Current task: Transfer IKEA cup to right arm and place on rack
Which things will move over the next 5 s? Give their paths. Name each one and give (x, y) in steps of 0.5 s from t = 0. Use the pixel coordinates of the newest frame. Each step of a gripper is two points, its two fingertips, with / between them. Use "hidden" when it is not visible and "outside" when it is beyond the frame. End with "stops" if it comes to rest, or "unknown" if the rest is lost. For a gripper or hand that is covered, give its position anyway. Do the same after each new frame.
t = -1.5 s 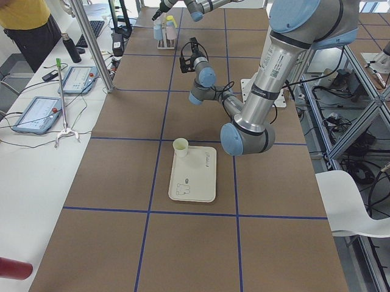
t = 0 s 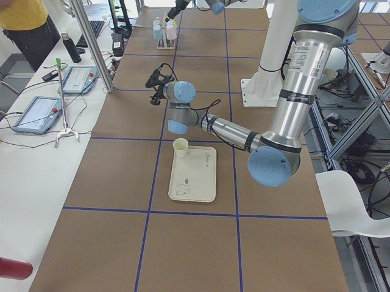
pale cream cup: (180, 147) (180, 147) (180, 147) (180, 147) (180, 147) (180, 147) (180, 145) (180, 131) (180, 116) (180, 85) (186, 64)
robot's left gripper: (153, 96)/(162, 81) (147, 124)/(156, 110) (157, 144)/(164, 133) (166, 150)/(172, 139) (170, 154)/(176, 144) (177, 156)/(181, 146) (181, 155)/(183, 150) (182, 148)/(182, 147) (177, 118)/(177, 117) (181, 89)/(181, 88) (183, 72)/(183, 72)
robot's right gripper: (166, 23)/(171, 20) (175, 27)/(180, 25) (176, 29)/(181, 27) (177, 31)/(182, 29) (178, 34)/(182, 31) (178, 36)/(183, 33) (179, 37)/(183, 34) (178, 37)/(183, 34) (179, 34)/(184, 33) (186, 32)/(192, 37) (194, 20)/(201, 32)

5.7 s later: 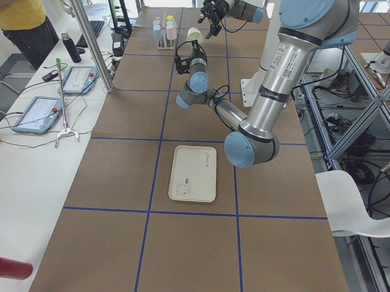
pale cream cup: (194, 36) (197, 34) (200, 32) (200, 31) (200, 31) (199, 30) (186, 28) (172, 26) (165, 21) (159, 15) (153, 8)
robot's left gripper: (196, 44)/(196, 44) (200, 41)/(200, 41) (202, 39)/(202, 39) (202, 38)/(202, 38) (202, 39)/(202, 38) (202, 45)/(201, 35) (196, 52)/(193, 36) (189, 55)/(187, 38) (187, 57)/(187, 40) stops
robot's right gripper: (199, 25)/(206, 39) (198, 23)/(206, 38) (196, 21)/(204, 37) (195, 23)/(203, 39) (195, 26)/(201, 37) (194, 24)/(200, 36) (188, 28)/(192, 38) (172, 24)/(175, 28) (157, 12)/(160, 11) (152, 6)/(155, 3) (149, 5)/(151, 2)

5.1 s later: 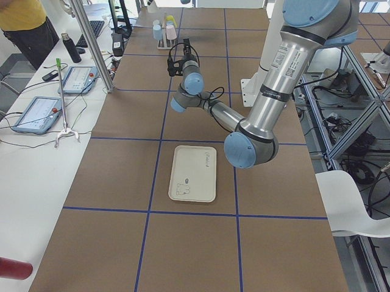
pale cream cup: (152, 7) (154, 11) (156, 15) (156, 18) stops
robot's left gripper: (187, 58)/(186, 41) (187, 59)/(186, 42) (187, 59)/(187, 42) (186, 59)/(186, 43) (171, 79)/(176, 63) (141, 111)/(150, 96) (112, 152)/(126, 140) (111, 172)/(125, 156) (128, 180)/(142, 163) (140, 185)/(153, 168) (144, 182)/(157, 164)
robot's right gripper: (149, 6)/(151, 2) (151, 11)/(153, 7) (153, 14)/(155, 10) (153, 16)/(156, 11) (155, 11)/(156, 6) outside outside outside outside (185, 0)/outside (190, 2)/outside

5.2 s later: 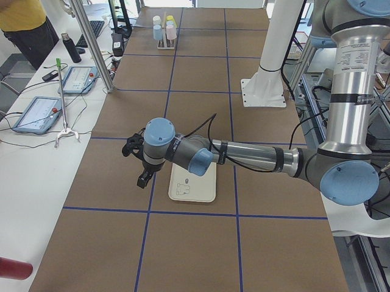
robot's left gripper: (144, 184)/(157, 166) (143, 183)/(156, 166) (141, 174)/(155, 158) (143, 175)/(156, 158) (145, 175)/(158, 158) (147, 170)/(160, 154) (148, 172)/(161, 155) (152, 177)/(165, 160) stops
robot's right gripper: (191, 2)/outside (191, 0)/outside (193, 1)/outside (194, 3)/outside (196, 5)/(194, 0) (196, 5)/(194, 1) stops

